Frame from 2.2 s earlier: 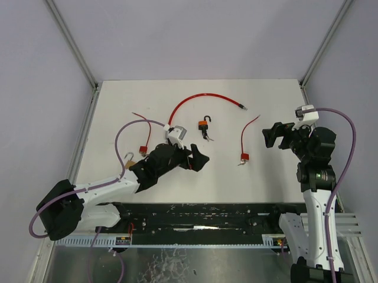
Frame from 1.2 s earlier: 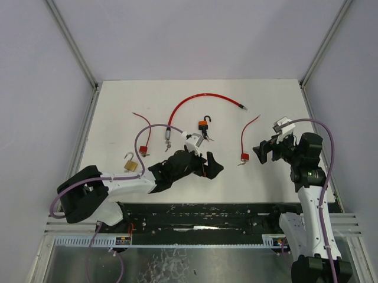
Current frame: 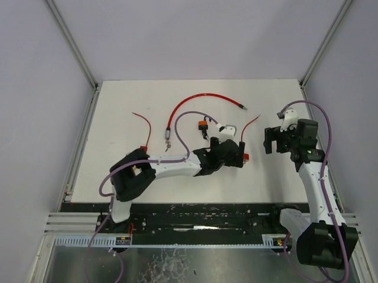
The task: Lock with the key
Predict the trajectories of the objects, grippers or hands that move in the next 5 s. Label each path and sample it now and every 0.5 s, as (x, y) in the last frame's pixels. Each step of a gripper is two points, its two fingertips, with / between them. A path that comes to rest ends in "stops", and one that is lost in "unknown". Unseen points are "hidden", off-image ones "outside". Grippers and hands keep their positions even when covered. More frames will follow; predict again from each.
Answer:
red padlock with thin cable and key: (244, 143) (244, 143) (244, 143) (244, 143) (245, 143) (243, 147) (239, 154) (237, 162) (244, 170) (247, 174) (247, 174)
robot's left gripper: (225, 155)/(242, 159) (232, 156)/(246, 160) (237, 154)/(251, 158) (239, 155)/(250, 158) (242, 156)/(247, 157) (228, 157)/(234, 159) (224, 163)/(229, 167) (227, 167)/(230, 172) (232, 174)/(234, 180) stops
robot's right gripper: (264, 143)/(284, 139) (266, 143)/(286, 140) (266, 143)/(286, 140) (267, 143)/(287, 140) (267, 143)/(287, 140) (261, 144)/(280, 140) (249, 155)/(262, 141) (246, 176)/(250, 155) (244, 177)/(244, 161) (243, 175)/(242, 164) (242, 175)/(241, 168)

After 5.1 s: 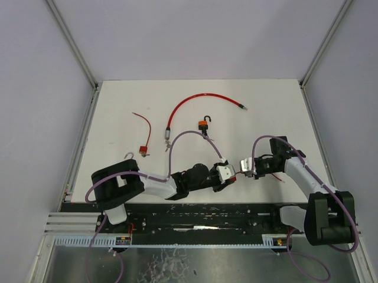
red padlock with thin cable and key: (247, 175) (247, 172) (247, 169) (246, 168) (246, 168) (246, 168) (244, 168) (238, 167) (235, 167) (239, 166) (241, 166)
robot's left gripper: (233, 176)/(235, 182) (232, 172)/(236, 181) (216, 157)/(228, 175) (218, 157)/(231, 169) (228, 162)/(236, 170) (231, 165)/(235, 168) (232, 168)/(233, 170) (223, 166)/(224, 168) (222, 168)/(223, 170) (227, 167)/(227, 169) (231, 165)/(232, 166)
robot's right gripper: (241, 173)/(241, 170) (242, 169)/(242, 169) (243, 164)/(243, 164) (244, 163)/(244, 163) (243, 164)/(243, 164) (243, 165)/(243, 165) (242, 167)/(242, 165) (240, 172)/(241, 157) (239, 168)/(242, 154) (237, 168)/(239, 157) (236, 166)/(237, 158)

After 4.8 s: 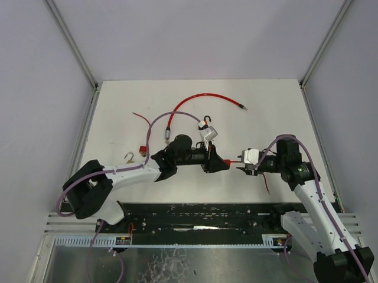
red padlock with thin cable and key: (241, 166) (241, 166) (242, 167) (243, 173) (243, 173) (244, 173) (244, 172) (244, 172) (244, 173) (242, 172) (239, 169)
robot's left gripper: (229, 166)/(230, 167) (231, 164)/(232, 165) (221, 155)/(228, 164) (206, 159)/(211, 177) (212, 167)/(215, 190) (220, 165)/(223, 186) (227, 161)/(230, 185) (231, 158)/(234, 181) (232, 156)/(235, 176) (236, 158)/(238, 170) (236, 159)/(238, 167)
robot's right gripper: (237, 168)/(237, 158) (235, 161)/(235, 160) (235, 163)/(235, 163) (234, 169)/(234, 169) (234, 175)/(234, 175) (235, 169)/(235, 169) (234, 170)/(234, 170) (234, 166)/(234, 166) (234, 169)/(234, 169) (234, 169)/(234, 169) (235, 175)/(232, 158)

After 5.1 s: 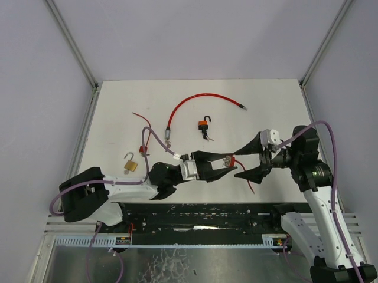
red padlock with thin cable and key: (238, 168) (228, 157) (229, 154) (232, 152) (235, 150) (239, 175) (243, 198) stops
robot's left gripper: (235, 157)/(237, 165) (229, 148)/(232, 154) (234, 149)/(236, 155) (239, 146)/(242, 153) (244, 143)/(247, 149) (239, 141)/(247, 157) (222, 145)/(233, 165) (217, 162)/(228, 175) (209, 166)/(222, 171) (214, 179)/(225, 178) (214, 183)/(223, 181)
robot's right gripper: (235, 175)/(234, 154) (237, 162)/(241, 145) (236, 150)/(243, 139) (234, 152)/(241, 142) (237, 148)/(241, 144) (240, 147)/(242, 144) (243, 144)/(243, 144) (244, 170)/(247, 160) (242, 197)/(240, 187) (242, 185)/(241, 175) (252, 164)/(256, 157)

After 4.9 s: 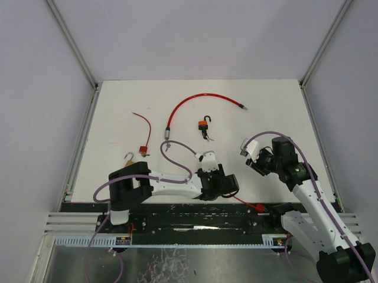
red padlock with thin cable and key: (243, 198) (243, 198) (242, 198) (236, 192) (232, 179) (228, 164) (235, 159) (238, 153) (240, 154) (245, 154) (247, 155)
robot's left gripper: (213, 183)/(222, 181) (219, 184)/(226, 183) (223, 184)/(223, 184) (224, 169)/(224, 169) (221, 152)/(221, 152) (224, 145)/(224, 145) (233, 142)/(233, 142) (236, 140)/(236, 140) (238, 140)/(238, 140) (229, 139)/(246, 142) (214, 165)/(223, 181)
robot's right gripper: (251, 166)/(255, 158) (253, 162)/(258, 156) (253, 162)/(258, 156) (251, 164)/(255, 158) (242, 169)/(245, 161) (232, 173)/(234, 161) (227, 161)/(231, 150) (234, 155)/(239, 144) (233, 154)/(238, 146) (236, 151)/(236, 151) (242, 151)/(242, 151)

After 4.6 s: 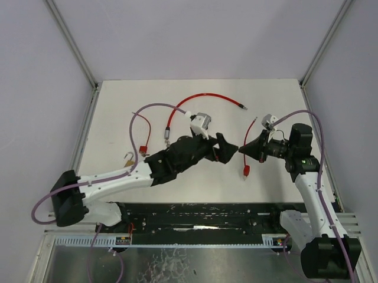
red padlock with thin cable and key: (246, 154) (247, 155) (248, 155) (248, 155) (246, 155) (234, 152) (227, 155) (230, 163) (231, 166) stops
robot's left gripper: (221, 142)/(238, 149) (221, 167)/(229, 183) (239, 164)/(247, 175) (246, 161)/(251, 165) (248, 163)/(248, 163) (234, 153)/(234, 153) (227, 162)/(227, 162) (230, 168)/(230, 168) (233, 170)/(233, 170) (236, 169)/(236, 169) (222, 162)/(226, 170)
robot's right gripper: (239, 149)/(239, 149) (242, 151)/(242, 151) (242, 151)/(242, 151) (241, 151)/(241, 151) (241, 151)/(241, 149) (244, 157)/(249, 147) (243, 176)/(247, 153) (247, 162)/(246, 143) (241, 160)/(237, 148) (238, 157)/(238, 156) (243, 157)/(243, 157)

